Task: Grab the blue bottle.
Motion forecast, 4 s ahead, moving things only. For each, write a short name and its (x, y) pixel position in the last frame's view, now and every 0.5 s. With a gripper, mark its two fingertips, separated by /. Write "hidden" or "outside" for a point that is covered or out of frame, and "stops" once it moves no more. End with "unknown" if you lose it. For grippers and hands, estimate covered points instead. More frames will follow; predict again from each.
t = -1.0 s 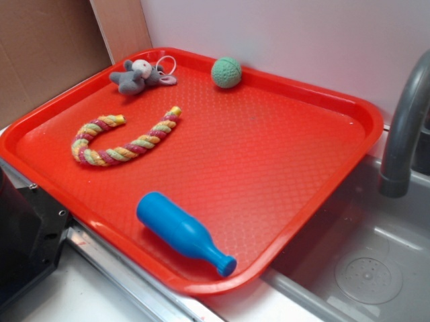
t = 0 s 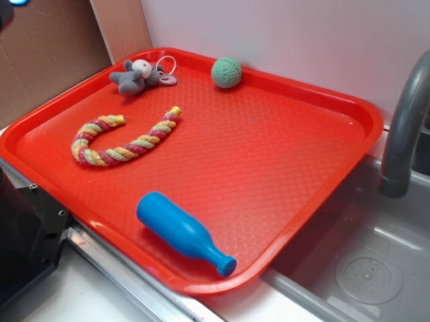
blue plastic bottle: (184, 232) (184, 232) (184, 232) (184, 232) (189, 229) (196, 225) (203, 221) (176, 160) (128, 49)
robot's right gripper: (36, 9)/(19, 34) (105, 54)/(59, 96) (157, 115)/(112, 162) (182, 173)/(138, 220) (199, 202)/(156, 248) (208, 207)/(176, 240) (211, 206)/(181, 238) (181, 157)/(165, 190) (119, 53)/(124, 73)

